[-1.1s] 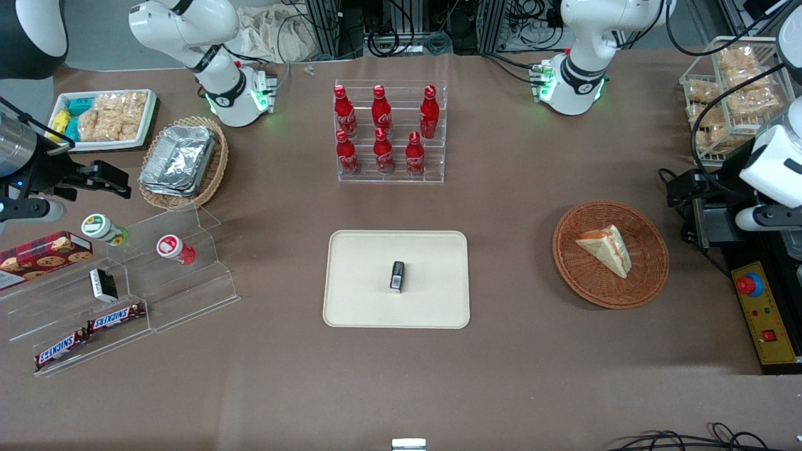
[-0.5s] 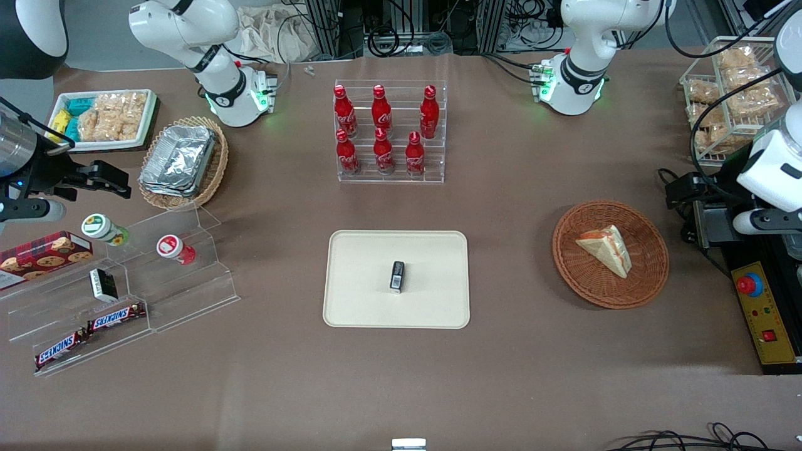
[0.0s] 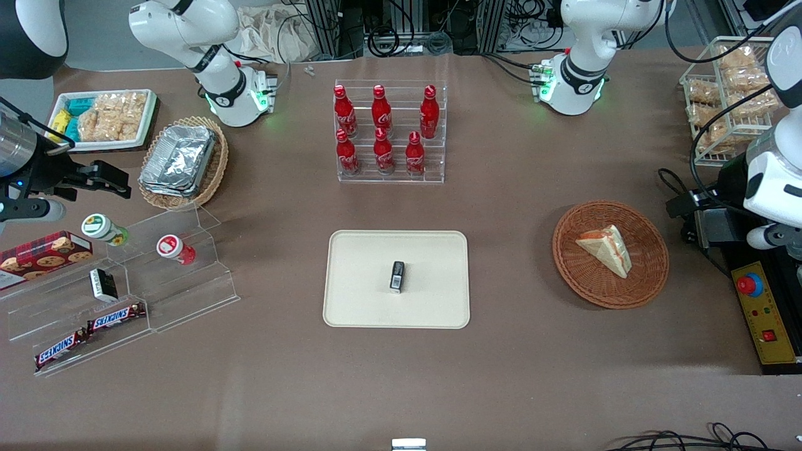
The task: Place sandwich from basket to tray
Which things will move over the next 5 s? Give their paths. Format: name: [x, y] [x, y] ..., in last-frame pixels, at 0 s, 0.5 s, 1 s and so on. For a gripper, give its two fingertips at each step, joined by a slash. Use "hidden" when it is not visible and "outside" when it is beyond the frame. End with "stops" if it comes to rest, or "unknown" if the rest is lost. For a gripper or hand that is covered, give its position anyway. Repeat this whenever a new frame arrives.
triangular wrapped sandwich: [606, 249] [606, 249] [606, 249] [606, 249] [615, 241] [618, 219] [570, 214] hidden hidden hidden hidden
right gripper: [677, 215]/[672, 200] [640, 236]/[645, 219] [607, 255]/[621, 236] [603, 258]/[617, 239] [615, 247]/[626, 233] [617, 221]/[630, 207] [551, 213]/[565, 206] [501, 240]/[515, 236] [451, 267]/[466, 266] [505, 245]/[515, 239] [576, 215]/[581, 203]

